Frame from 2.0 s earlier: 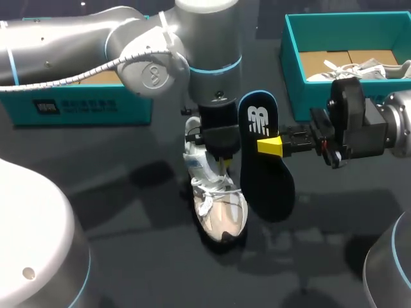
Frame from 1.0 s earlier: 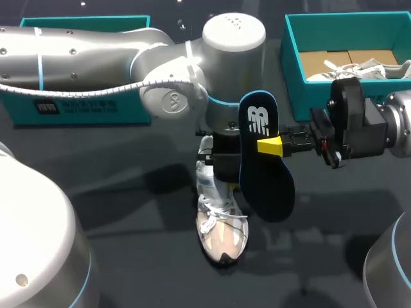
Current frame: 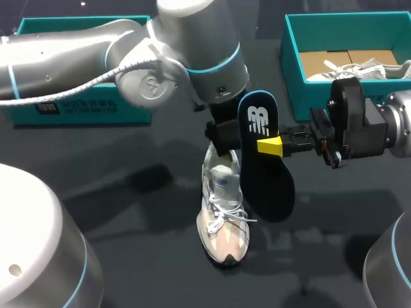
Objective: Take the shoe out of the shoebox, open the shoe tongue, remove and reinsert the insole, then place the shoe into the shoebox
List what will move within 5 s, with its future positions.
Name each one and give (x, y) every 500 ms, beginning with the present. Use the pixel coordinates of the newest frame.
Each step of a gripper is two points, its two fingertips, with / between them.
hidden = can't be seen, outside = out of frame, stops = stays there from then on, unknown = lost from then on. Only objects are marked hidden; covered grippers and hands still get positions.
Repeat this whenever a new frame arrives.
black and blue insole: (265, 158) (265, 158) (265, 158) (265, 158) (277, 142) (284, 124) (283, 114) (279, 112) (274, 110) (269, 111) (263, 110)
robot's left gripper: (268, 149)/(233, 160) (263, 136)/(230, 152) (257, 116)/(229, 136) (255, 96)/(236, 120) (238, 82)/(231, 111) (231, 80)/(225, 110) (230, 80)/(225, 110) (233, 81)/(228, 112) (242, 80)/(237, 111) (250, 87)/(244, 118) (254, 96)/(251, 111)
robot's right gripper: (256, 147)/(256, 146) (256, 147)/(256, 146) (256, 147)/(256, 146) (256, 147)/(256, 146) (270, 129)/(269, 128) (282, 102)/(281, 101) (279, 90)/(279, 90) (278, 86)/(278, 87) (270, 85)/(269, 86) (265, 87)/(265, 88) (256, 86)/(256, 87)

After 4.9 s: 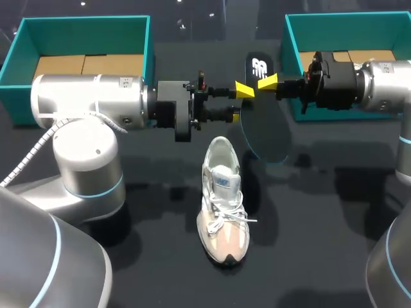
black and blue insole: (265, 111) (259, 109) (259, 107) (246, 105) (232, 103) (224, 95) (226, 78) (229, 82) (231, 94) (233, 107) (237, 116)
robot's left gripper: (253, 96)/(250, 111) (257, 98)/(254, 108) (259, 105)/(258, 106) (243, 105)/(243, 107) (226, 106)/(225, 109) (221, 104)/(221, 107) (222, 92)/(222, 94) (231, 94)/(231, 95) (231, 96)/(231, 96) (236, 100)/(237, 99) (239, 109)/(239, 107)
robot's right gripper: (257, 87)/(257, 88) (252, 86)/(252, 88) (250, 88)/(250, 89) (265, 82)/(261, 104) (282, 81)/(275, 110) stops

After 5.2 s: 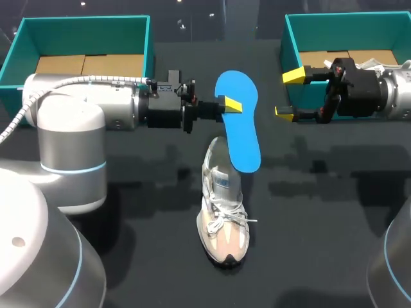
robot's right gripper: (282, 81)/(275, 110) (287, 74)/(291, 103) (269, 52)/(290, 84) (242, 44)/(280, 68) (223, 56)/(271, 68) (211, 64)/(260, 67) (211, 58)/(258, 66) (247, 63)/(291, 79) (268, 77)/(302, 99) (270, 85)/(288, 113) (272, 89)/(276, 121)

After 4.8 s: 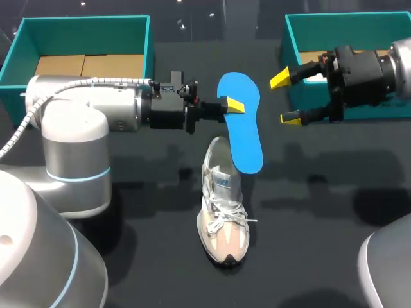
black and blue insole: (240, 121) (240, 121) (232, 87) (228, 72) (224, 61) (225, 64) (227, 84) (228, 89) (229, 93) (233, 95) (237, 95)
robot's left gripper: (243, 111)/(243, 110) (243, 111)/(243, 110) (237, 85)/(237, 84) (223, 75)/(223, 75) (225, 79)/(226, 81) (223, 83)/(224, 85) (222, 87)/(223, 90) (222, 93)/(222, 95) (225, 92)/(225, 94) (234, 93)/(233, 95) (238, 93)/(237, 95)
robot's right gripper: (270, 87)/(280, 118) (273, 92)/(275, 123) (275, 92)/(275, 123) (275, 92)/(275, 123) (275, 92)/(275, 123) (275, 92)/(275, 122) (275, 91)/(275, 122) (274, 92)/(274, 123) (268, 92)/(271, 121) (254, 95)/(257, 121) (241, 99)/(242, 112)

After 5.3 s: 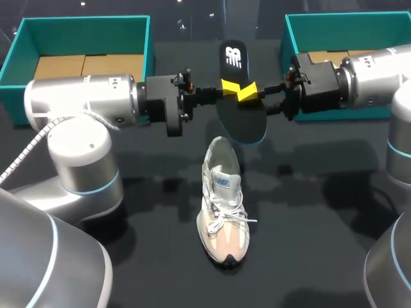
black and blue insole: (240, 95) (245, 93) (250, 91) (253, 91) (256, 89) (253, 88) (244, 89) (234, 90) (228, 100) (223, 105) (224, 107)
robot's left gripper: (239, 92)/(239, 93) (241, 91)/(240, 93) (233, 86)/(232, 101) (209, 82)/(205, 111) (202, 79)/(198, 114) (186, 89)/(178, 129) (185, 92)/(176, 132) (182, 128)/(171, 157) (193, 147)/(181, 171) (195, 148)/(184, 173) (200, 148)/(191, 174)
robot's right gripper: (237, 99)/(238, 112) (235, 103)/(235, 105) (241, 101)/(241, 103) (248, 99)/(248, 100) (251, 97)/(251, 98) (248, 98)/(248, 99) (242, 98)/(242, 99) (230, 106)/(230, 107) (222, 115)/(222, 115) (219, 118)/(218, 118) (219, 120)/(219, 121)

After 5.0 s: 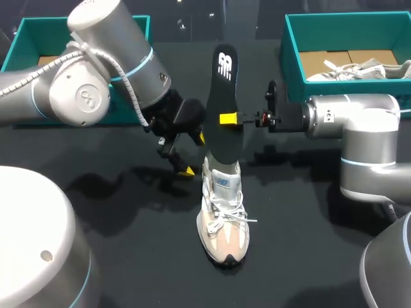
black and blue insole: (224, 107) (223, 106) (223, 107) (223, 108) (222, 110) (221, 113) (220, 117) (223, 124) (222, 133) (220, 141) (220, 150)
robot's right gripper: (219, 120)/(219, 121) (218, 119)/(218, 120) (217, 121)/(216, 121) (217, 121)/(217, 121) (215, 119)/(215, 119) (213, 125)/(213, 125) (215, 131)/(214, 130) (217, 137)/(217, 137) (216, 143)/(215, 143) (215, 153)/(215, 153) (214, 164)/(214, 164)

